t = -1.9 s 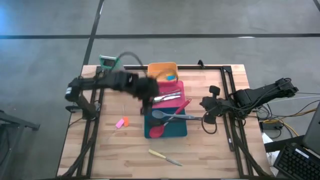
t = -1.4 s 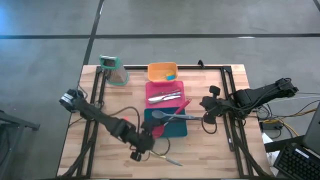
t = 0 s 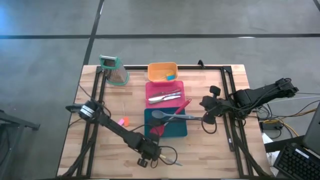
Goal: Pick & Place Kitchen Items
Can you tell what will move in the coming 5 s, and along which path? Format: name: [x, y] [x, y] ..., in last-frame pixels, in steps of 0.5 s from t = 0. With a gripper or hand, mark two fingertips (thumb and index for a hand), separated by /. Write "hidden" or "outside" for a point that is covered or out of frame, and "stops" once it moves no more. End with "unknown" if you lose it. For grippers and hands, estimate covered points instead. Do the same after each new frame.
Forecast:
knife with cream handle: [166, 157] [165, 157] [173, 140] [174, 125] [171, 111] [177, 108] [183, 109] [185, 110] [187, 111] [186, 104] [182, 92]
robot's left gripper: [154, 150]/[152, 154] [154, 151]/[153, 154] [160, 133]/[160, 136] [164, 120]/[164, 123] [165, 110]/[165, 113] [170, 107]/[170, 110] [179, 108]/[179, 111] [183, 109]/[183, 112] [183, 109]/[182, 113] [174, 100]/[174, 110] [152, 87]/[152, 99]
robot's right gripper: [200, 104]/[200, 104] [200, 104]/[200, 104] [199, 104]/[199, 104] [187, 107]/[187, 107] [183, 108]/[184, 104] [182, 113]/[182, 105] [182, 114]/[182, 107] [183, 113]/[183, 109] [183, 112]/[183, 110] [180, 107]/[181, 105] [174, 90]/[175, 88]

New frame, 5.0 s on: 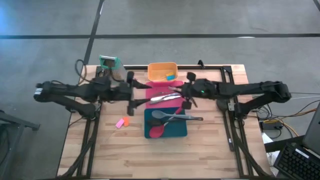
knife with cream handle: [182, 92] [174, 93] [168, 93] [166, 93] stops
robot's left gripper: [152, 87]/[152, 99] [147, 86]/[146, 98] [146, 85]/[146, 97] [146, 85]/[146, 97] [145, 85]/[145, 97] [146, 86]/[146, 98] [144, 95]/[144, 105] [133, 106]/[136, 114] [122, 115]/[128, 121] [118, 118]/[124, 125] [118, 121]/[123, 126]
robot's right gripper: [174, 90]/[175, 88] [172, 91]/[172, 90] [171, 96]/[171, 95] [171, 93]/[170, 91] [172, 95]/[171, 93] [173, 94]/[172, 90] [171, 93]/[170, 89] [175, 87]/[175, 85] [179, 85]/[179, 84] stops

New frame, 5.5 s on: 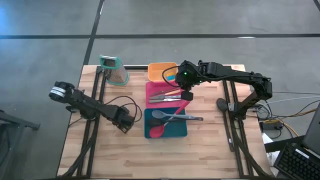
small pink spatula: hidden hidden hidden hidden [156, 102] [160, 100] [161, 100] [165, 100] [166, 98] [166, 93] [169, 82]
robot's left gripper: [115, 120]/[118, 123] [119, 121]/[119, 121] [125, 111]/[125, 112] [144, 101]/[144, 102] [154, 102]/[155, 103] [155, 99]/[155, 100] [155, 99]/[155, 99] [166, 98]/[166, 99] [166, 98]/[166, 101] [153, 86]/[155, 92] [144, 83]/[145, 89]
robot's right gripper: [178, 86]/[178, 85] [178, 87]/[179, 85] [179, 88]/[179, 85] [175, 94]/[175, 92] [167, 102]/[167, 102] [165, 103]/[165, 99] [164, 103]/[164, 96] [164, 102]/[164, 97] [164, 100]/[164, 100] [165, 96]/[165, 96] [171, 84]/[171, 83]

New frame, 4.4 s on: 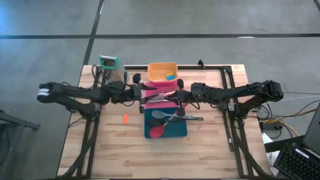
small pink spatula: [166, 95] [170, 84] [168, 77] [166, 75] [164, 73] [161, 73] [161, 76] stops
human hand: outside outside outside [182, 179]/[186, 174] [180, 175]/[182, 167] [179, 172]/[181, 165] [178, 171]/[181, 164] [178, 170]/[180, 163] [178, 170]/[181, 161] outside outside
robot's left gripper: [158, 88]/[158, 94] [144, 84]/[146, 89] stops
robot's right gripper: [164, 98]/[164, 97] [169, 86]/[169, 85] [172, 78]/[172, 78] [166, 73]/[166, 73] [167, 71]/[167, 71] [169, 74]/[169, 73] [169, 77]/[169, 77] [169, 78]/[168, 77] [169, 78]/[169, 75] [168, 77]/[167, 72] [170, 74]/[170, 68]

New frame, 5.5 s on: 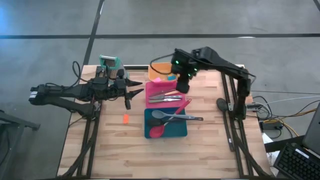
black slotted spoon: [226, 123] [226, 123] [226, 123] [226, 123] [226, 123] [226, 123] [225, 124] [220, 122] [216, 118] stops
robot's right gripper: [179, 82]/[180, 79] [200, 106]/[200, 105] [215, 114]/[217, 113] [219, 118]/[224, 115] [225, 130]/[229, 125] [223, 139]/[229, 132] [222, 145]/[228, 139] [211, 143]/[216, 138] [212, 132]/[217, 128] [212, 128]/[218, 124] [211, 118]/[218, 115]

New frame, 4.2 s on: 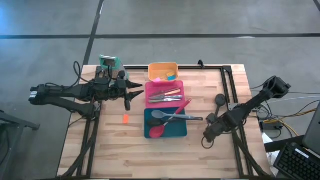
black slotted spoon: [215, 118] [215, 118] [215, 118] [213, 117] [210, 117] [207, 117] [204, 117] [202, 117] [202, 114] [208, 105] [207, 98]
robot's right gripper: [210, 134]/[215, 129] [212, 124]/[218, 120] [211, 118]/[218, 114] [212, 121]/[217, 118] [210, 131]/[215, 129] [207, 137]/[212, 135] [210, 142]/[215, 139] [212, 140]/[215, 138] [214, 138]/[216, 136] [218, 129]/[220, 128] [213, 122]/[215, 121]

